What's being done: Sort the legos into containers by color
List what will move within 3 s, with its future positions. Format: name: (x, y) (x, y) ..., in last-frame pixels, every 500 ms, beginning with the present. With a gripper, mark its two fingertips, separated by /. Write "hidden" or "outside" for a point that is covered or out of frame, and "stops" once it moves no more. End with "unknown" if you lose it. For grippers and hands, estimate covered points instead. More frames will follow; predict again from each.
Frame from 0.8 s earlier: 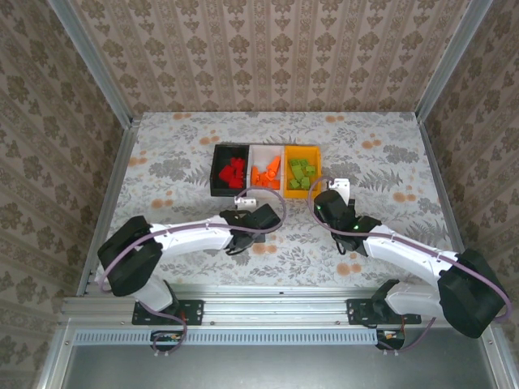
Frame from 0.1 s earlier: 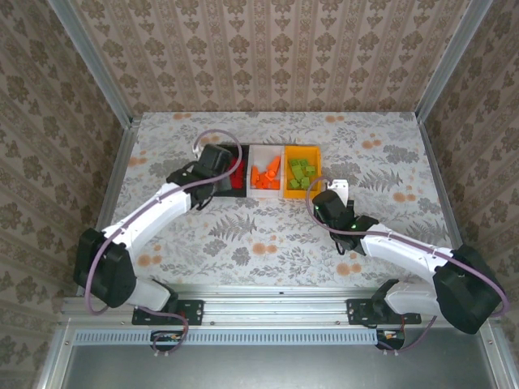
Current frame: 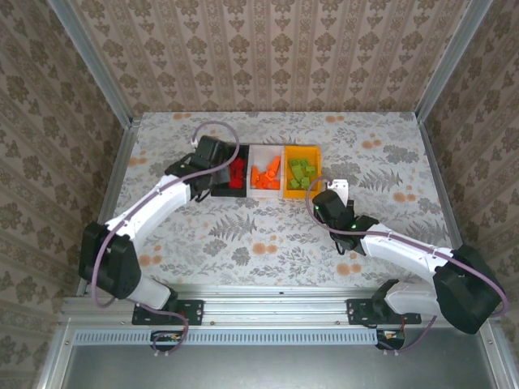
robot's left gripper: (211, 172)/(222, 170) (218, 164)/(231, 161) (200, 159)/(229, 155) (163, 195)/(195, 189) (141, 200)/(171, 195) (152, 185)/(180, 183) (158, 184)/(185, 184)
robot's right gripper: (322, 202)/(341, 202) (322, 202)/(341, 202) (323, 201)/(345, 202) (341, 186)/(369, 197) (339, 185)/(370, 185) (349, 187)/(378, 186) (350, 176)/(379, 177)

